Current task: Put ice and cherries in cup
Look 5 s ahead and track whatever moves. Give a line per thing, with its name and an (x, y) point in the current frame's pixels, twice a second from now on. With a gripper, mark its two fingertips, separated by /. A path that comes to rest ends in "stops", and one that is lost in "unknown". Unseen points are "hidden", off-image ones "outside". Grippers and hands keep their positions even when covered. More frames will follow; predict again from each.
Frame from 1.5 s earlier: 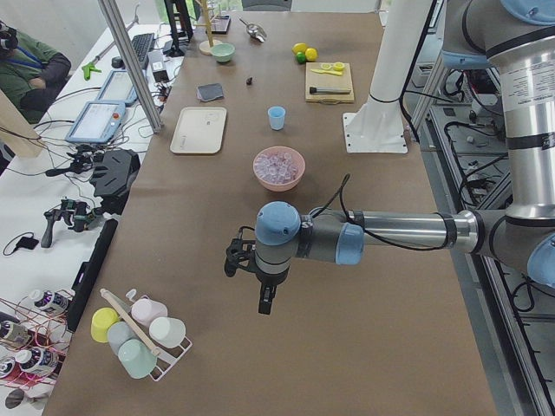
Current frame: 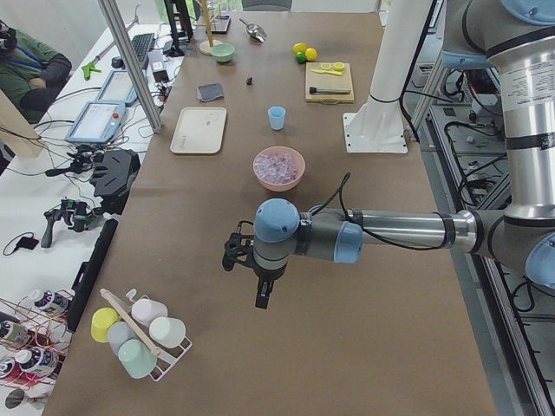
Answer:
robot's left gripper: (263, 302)/(270, 271) (252, 289)/(263, 260) (234, 257)/(253, 232) (248, 212)/(259, 188) (252, 188)/(253, 165) (256, 175)/(254, 157) (269, 174)/(267, 157) (272, 178)/(270, 162) (276, 176)/(274, 160) (281, 175)/(281, 160) (281, 177)/(283, 162)

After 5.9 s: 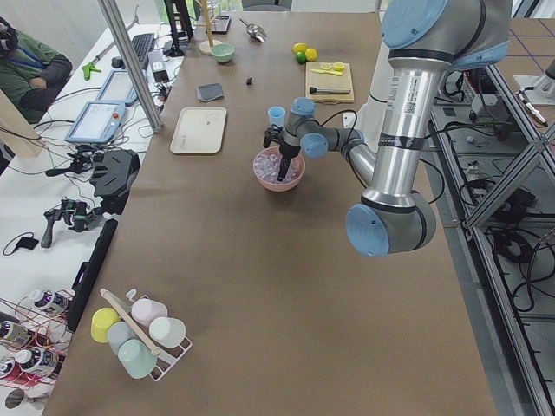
clear ice cube: (283, 177) (283, 177) (283, 177) (283, 176) (283, 174) (281, 164) (279, 148) (276, 131) (275, 121) (276, 116) (277, 110)
robot's left gripper: (280, 181)/(283, 166) (281, 180)/(284, 169) (283, 178)/(286, 170) (284, 176)/(285, 171) (284, 174)/(285, 169) (284, 168)/(285, 163) (284, 156)/(285, 151) (278, 132)/(279, 126) (275, 118)/(275, 113) (276, 112)/(275, 107) (278, 111)/(277, 105)

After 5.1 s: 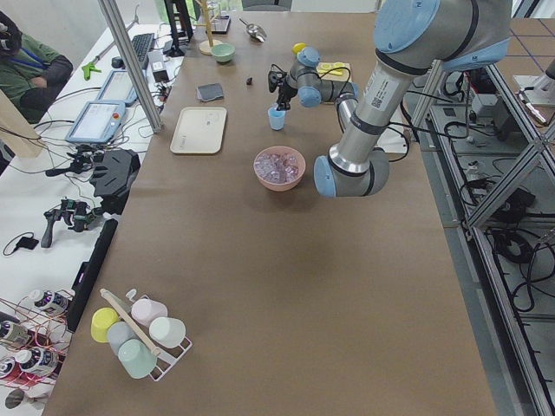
clear ice cube: (288, 177) (288, 177) (288, 177) (288, 177) (288, 177) (288, 177) (288, 177) (289, 177) (289, 178) (289, 174) (286, 159)
robot's left gripper: (278, 110)/(278, 105) (279, 110)/(279, 104) (281, 111)/(281, 104) (286, 134)/(288, 127) (283, 163)/(288, 157) (283, 176)/(289, 170) (288, 177)/(294, 172) (290, 180)/(296, 174) (290, 183)/(296, 178) (291, 181)/(294, 178) (288, 159)/(291, 155)

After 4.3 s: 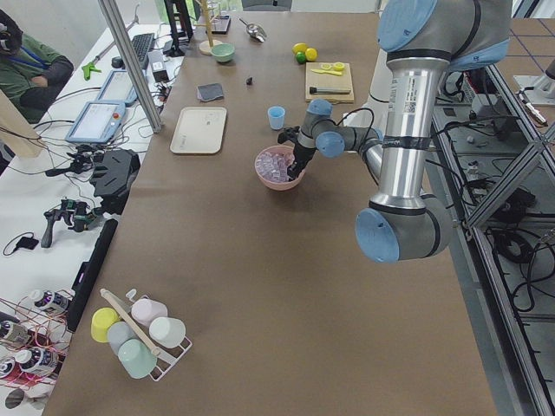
clear ice cube: (290, 179) (288, 169) (284, 144) (280, 121) (277, 114) (275, 108) hidden hidden hidden hidden hidden
robot's left gripper: (291, 183)/(295, 179) (289, 171)/(293, 168) (286, 141)/(288, 136) (280, 122)/(280, 117) (274, 111)/(273, 106) (274, 110)/(272, 103) (276, 116)/(274, 99) (286, 129)/(287, 114) (286, 154)/(288, 139) (284, 169)/(287, 154) (285, 175)/(287, 162)

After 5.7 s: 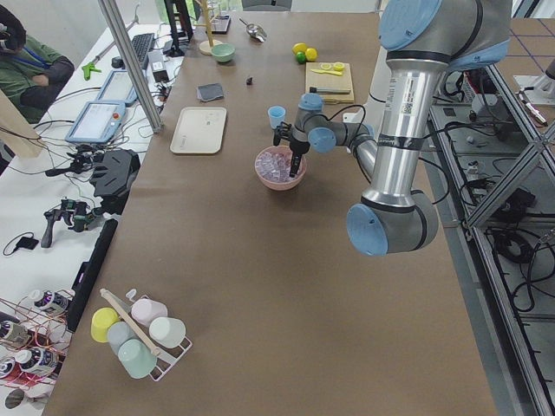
clear ice cube: (291, 174) (293, 176) (292, 176) (291, 175) (287, 161) (283, 146) (279, 132) (277, 122) (276, 113) (275, 108) hidden
robot's left gripper: (292, 177)/(293, 167) (294, 176)/(295, 169) (293, 175)/(295, 169) (292, 175)/(294, 168) (292, 173)/(293, 169) (289, 160)/(290, 155) (282, 136)/(282, 131) (278, 121)/(278, 116) (276, 111)/(275, 107) (277, 108)/(276, 104) (278, 108)/(277, 100)

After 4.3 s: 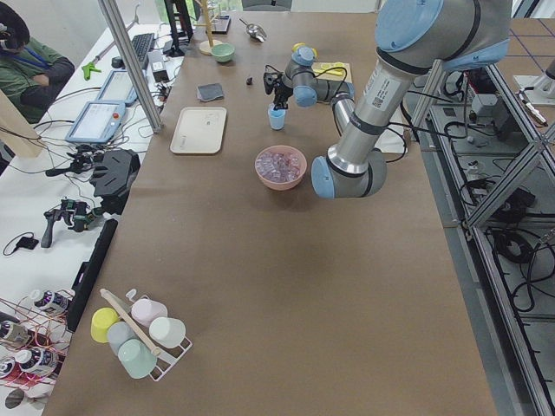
robot's left gripper: (276, 110)/(275, 105) (277, 107)/(277, 103) (279, 110)/(277, 95) (282, 116)/(280, 99) (274, 131)/(276, 114) (255, 164)/(262, 147) (234, 222)/(250, 203) (243, 307)/(260, 279) (248, 319)/(263, 287) (251, 320)/(266, 289) (255, 324)/(271, 292)
robot's right gripper: (273, 6)/(272, 0) (273, 6)/(273, 0) (273, 6)/(272, 0) (272, 7)/(271, 1) (268, 12)/(267, 7) (261, 25)/(262, 20) (260, 45)/(261, 39) (261, 58)/(262, 50) (264, 68)/(262, 58) (260, 73)/(257, 63) (253, 77)/(248, 68)

